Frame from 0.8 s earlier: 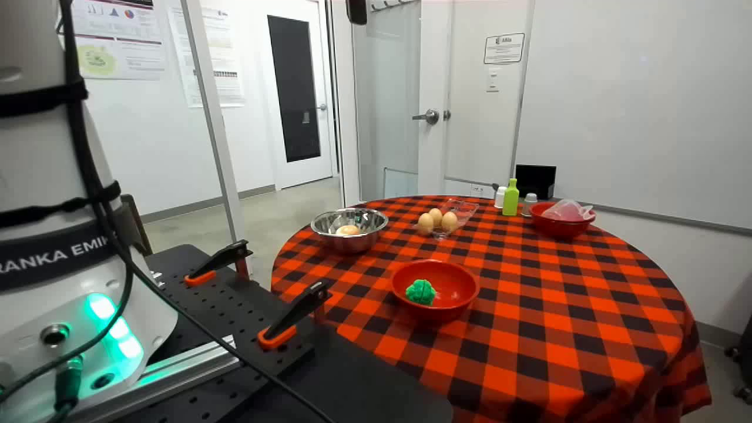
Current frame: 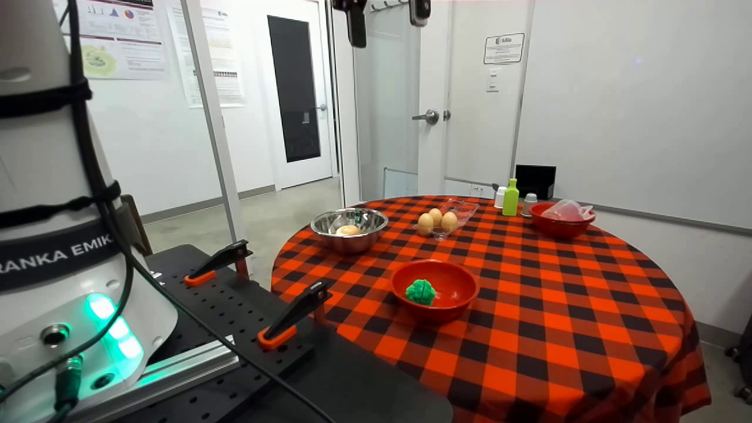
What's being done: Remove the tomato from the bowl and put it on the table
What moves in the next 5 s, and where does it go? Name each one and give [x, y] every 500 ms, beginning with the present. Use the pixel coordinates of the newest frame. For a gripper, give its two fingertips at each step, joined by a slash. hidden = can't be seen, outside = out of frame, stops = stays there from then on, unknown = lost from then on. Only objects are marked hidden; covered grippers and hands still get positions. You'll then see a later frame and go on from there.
gripper: [424, 26]/[366, 48] [408, 119]/[364, 119] [395, 157]/[356, 152] [384, 176]/[349, 169] [381, 197]/[349, 189] [381, 216]/[350, 207] [377, 225]/[347, 217] [374, 230]/[344, 222] [372, 236]/[343, 227] [372, 237]/[341, 230] [367, 240]/[337, 235]

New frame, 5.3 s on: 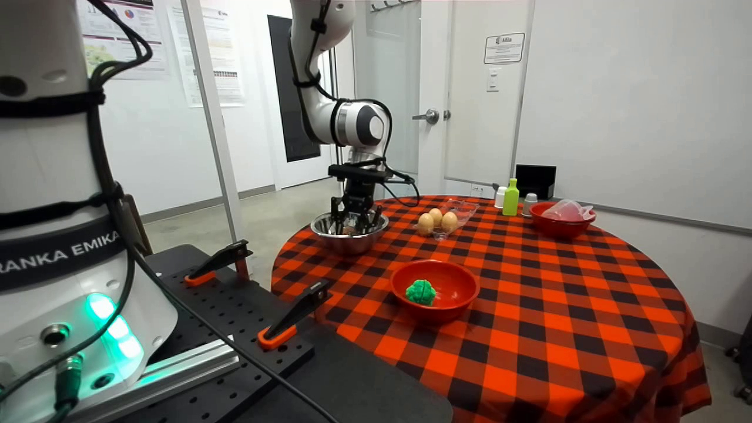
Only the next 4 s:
red tomato: hidden hidden [375, 217] [390, 221] [415, 226] [440, 231] [448, 245] stops
gripper: [363, 242]/[341, 238] [364, 241]/[343, 238] [377, 226]/[356, 224] [403, 205]/[381, 204] [435, 208]/[412, 206] [453, 227]/[431, 225] [461, 244]/[437, 241] [468, 243]/[435, 239] [469, 227]/[436, 224]

